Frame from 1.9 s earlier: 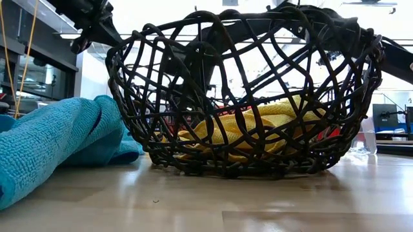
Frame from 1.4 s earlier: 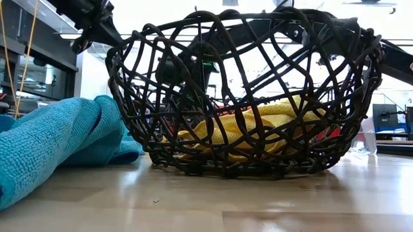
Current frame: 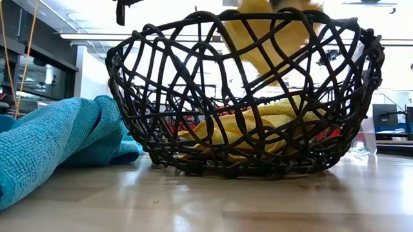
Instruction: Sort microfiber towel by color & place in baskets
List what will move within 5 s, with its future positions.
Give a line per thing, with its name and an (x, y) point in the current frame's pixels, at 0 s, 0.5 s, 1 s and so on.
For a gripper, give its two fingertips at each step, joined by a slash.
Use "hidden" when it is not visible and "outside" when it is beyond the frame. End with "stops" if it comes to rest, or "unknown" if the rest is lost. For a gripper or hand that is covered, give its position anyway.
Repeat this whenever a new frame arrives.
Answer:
yellow microfiber towel: (271, 31) (238, 24) (218, 95) (212, 131) stops
teal microfiber towel: (52, 142) (52, 142) (52, 142) (52, 142) (52, 142) (51, 140) (49, 131) hidden hidden hidden (400, 57)
robot's left gripper: outside outside outside (97, 34)/(91, 26) (94, 89)/(63, 83) (85, 124)/(46, 120) (50, 90)/(49, 89) outside outside outside outside
robot's right gripper: (267, 38)/(267, 38) (237, 11)/(236, 24) outside/(241, 17) (251, 13)/(249, 36) (254, 15)/(252, 39) (257, 17)/(255, 41) (264, 8)/(257, 34) outside outside outside outside

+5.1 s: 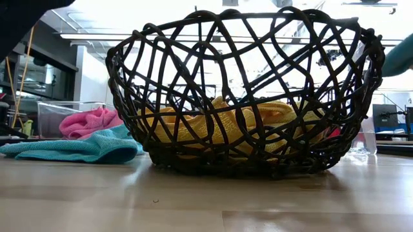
yellow microfiber towel: (212, 131) (212, 131) (212, 131) (212, 131) (212, 131) (212, 131) (210, 131) (204, 130) (200, 130) stops
black woven basket: (245, 94) (245, 94) (245, 94) (245, 94) (245, 94) (245, 94) (245, 93) (244, 88) stops
robot's left gripper: outside outside outside outside (180, 1)/outside outside outside outside outside outside outside
robot's right gripper: outside outside outside outside (287, 45)/(302, 51) (250, 121)/(270, 128) (251, 163)/(272, 164) (275, 127)/(275, 127) outside outside outside

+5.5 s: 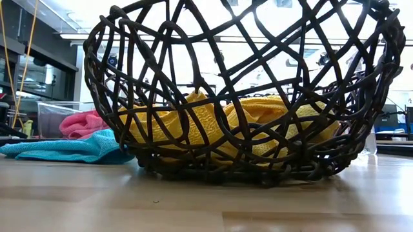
teal microfiber towel: (81, 147) (81, 147) (81, 147) (81, 147) (81, 147) (77, 148) (97, 96) (129, 26) hidden hidden hidden
robot's left gripper: outside outside (109, 41)/(111, 32) (88, 113)/(81, 110) (104, 125)/(90, 128) (106, 149)/(89, 154) (84, 110)/(84, 110) outside outside outside outside

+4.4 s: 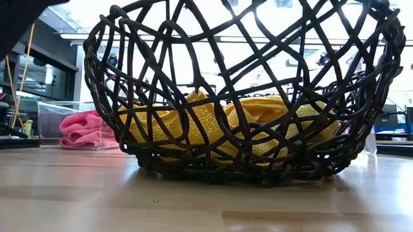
robot's left gripper: outside outside outside outside (124, 30)/(124, 30) (119, 19)/(119, 19) (120, 21)/(120, 21) (119, 26)/(119, 26) (107, 69)/(107, 69) (102, 48)/(102, 48) (102, 48)/(102, 48)
robot's right gripper: outside outside outside outside outside (334, 11)/(334, 11) (325, 41)/(325, 41) (320, 65)/(320, 65) (315, 92)/(315, 92) (319, 65)/(319, 65) (320, 71)/(320, 71)

